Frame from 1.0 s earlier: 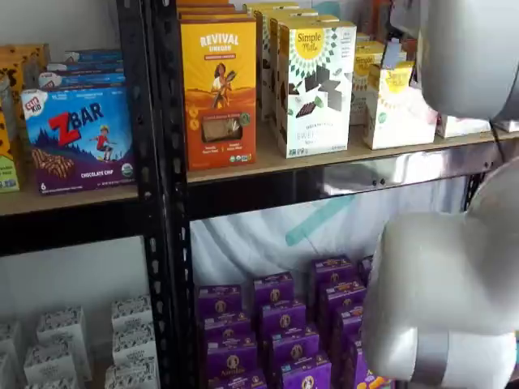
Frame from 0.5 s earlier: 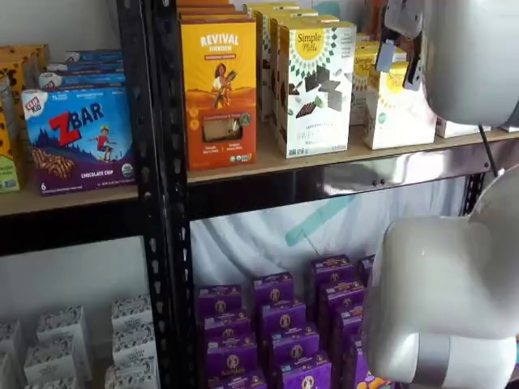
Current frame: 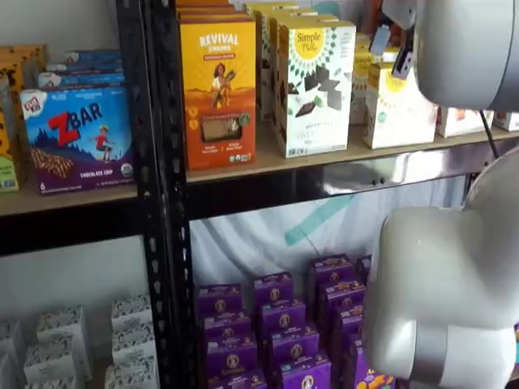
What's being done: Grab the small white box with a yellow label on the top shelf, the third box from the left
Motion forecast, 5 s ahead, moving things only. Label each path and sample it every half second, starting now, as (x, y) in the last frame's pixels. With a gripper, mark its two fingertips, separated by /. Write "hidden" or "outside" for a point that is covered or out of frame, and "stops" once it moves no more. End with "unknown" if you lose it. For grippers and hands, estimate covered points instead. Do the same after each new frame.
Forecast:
small white box with yellow label: (400, 105) (400, 105) (400, 105) (400, 105) (400, 105) (401, 105) (402, 106) (404, 106) (405, 107) (409, 108) (414, 109)
robot gripper: (375, 54)/(399, 78) (376, 59)/(398, 84) (378, 62)/(400, 88) (384, 68)/(405, 92) (383, 71)/(404, 95) (383, 75)/(403, 98) (386, 83)/(400, 99) (389, 88)/(398, 99) (389, 89)/(398, 100) (393, 89)/(402, 101) (399, 89)/(408, 101)

